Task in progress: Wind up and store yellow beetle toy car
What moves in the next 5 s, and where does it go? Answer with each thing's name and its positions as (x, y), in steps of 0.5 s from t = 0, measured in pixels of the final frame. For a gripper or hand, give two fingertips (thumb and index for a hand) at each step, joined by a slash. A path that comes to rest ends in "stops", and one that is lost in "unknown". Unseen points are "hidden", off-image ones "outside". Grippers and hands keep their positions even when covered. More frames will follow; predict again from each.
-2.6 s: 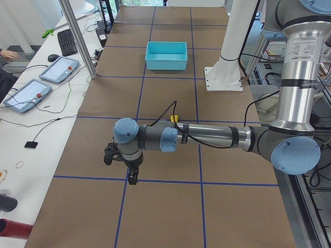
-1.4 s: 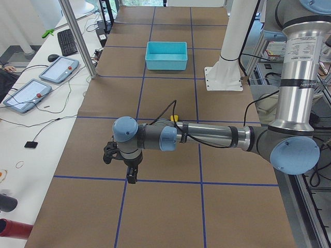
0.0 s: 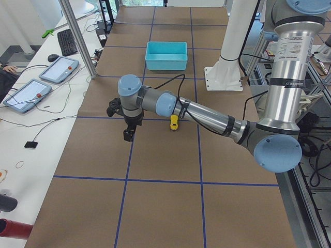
robot's left gripper: (131, 139)/(139, 125) (145, 107)/(155, 97) (152, 95)/(165, 89) (156, 93)/(170, 91) (163, 94)/(176, 93) (168, 98)/(182, 98) (170, 103)/(184, 103) (170, 107)/(184, 108) (169, 113)/(182, 114) (168, 116)/(181, 117) (167, 118)/(180, 119)

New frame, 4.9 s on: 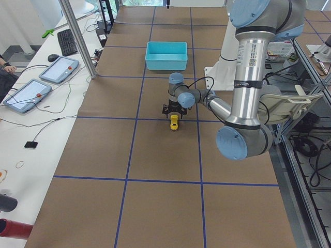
yellow beetle toy car: (174, 122) (174, 122) (175, 122) (175, 122) (174, 122) (171, 122) (170, 121) (170, 121) (170, 122) (170, 123) (170, 128)
robot's left gripper: (168, 118)/(181, 118) (167, 118)/(180, 119) (170, 119)/(181, 119) (172, 120)/(179, 120) (171, 119)/(178, 119) (168, 118)/(175, 119) (166, 117)/(173, 117) (166, 116)/(174, 117) (167, 118)/(174, 118) (167, 120)/(174, 120) (167, 125)/(175, 124)

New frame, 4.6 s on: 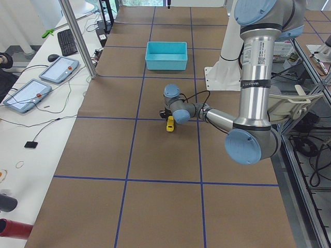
yellow beetle toy car: (170, 124) (170, 130) (169, 136) (169, 137) (171, 120) (172, 103) (173, 90) (174, 79) (174, 75) stops
human hand: outside outside outside (5, 60)/(4, 58) (12, 65)/(14, 65) (20, 70)/(23, 72) outside outside outside outside outside
robot's left gripper: (167, 120)/(174, 120) (167, 127)/(175, 126) (167, 132)/(175, 132) (167, 139)/(174, 138) (166, 142)/(176, 141) (163, 142)/(177, 141) (157, 142)/(172, 140) (149, 146)/(163, 139) (138, 155)/(150, 143) (136, 171)/(145, 156) (138, 182)/(143, 164)
robot's right gripper: (169, 8)/(169, 5) (169, 8)/(169, 5) (169, 9)/(170, 5) (169, 9)/(170, 5) (169, 9)/(170, 5) (168, 8)/(169, 5) (168, 8)/(169, 5) (169, 8)/(169, 5) (166, 7)/(166, 3) (164, 15)/(161, 11) (161, 26)/(155, 22)

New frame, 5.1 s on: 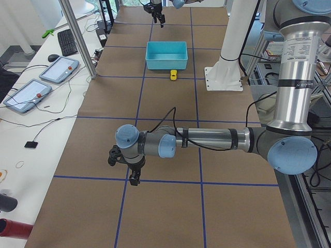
robot's left gripper: (138, 182)/(143, 165) (137, 184)/(141, 165) (137, 185)/(139, 166) (139, 188)/(141, 169) (140, 188)/(141, 170) (141, 190)/(142, 171) (141, 189)/(143, 170) stops
robot's right gripper: (161, 27)/(155, 23) (166, 40)/(158, 36) (173, 53)/(162, 50) (176, 64)/(165, 62) (179, 65)/(168, 65) (178, 67)/(167, 67) (178, 69)/(167, 70) (177, 71)/(166, 71) (177, 72)/(166, 72) (175, 73)/(167, 73) (174, 73)/(168, 73)

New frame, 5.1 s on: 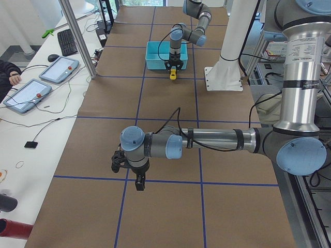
yellow beetle toy car: (173, 74) (171, 58) (168, 45) (164, 49) (168, 53) (170, 57) stops
robot's right gripper: (174, 73)/(169, 73) (176, 57)/(171, 57) (169, 43)/(164, 43) (166, 48)/(161, 48) (170, 56)/(165, 56) (171, 56)/(165, 57) (172, 49)/(161, 50) (169, 29)/(158, 28) (165, 15)/(158, 12) (164, 6)/(160, 3) (162, 3)/outside

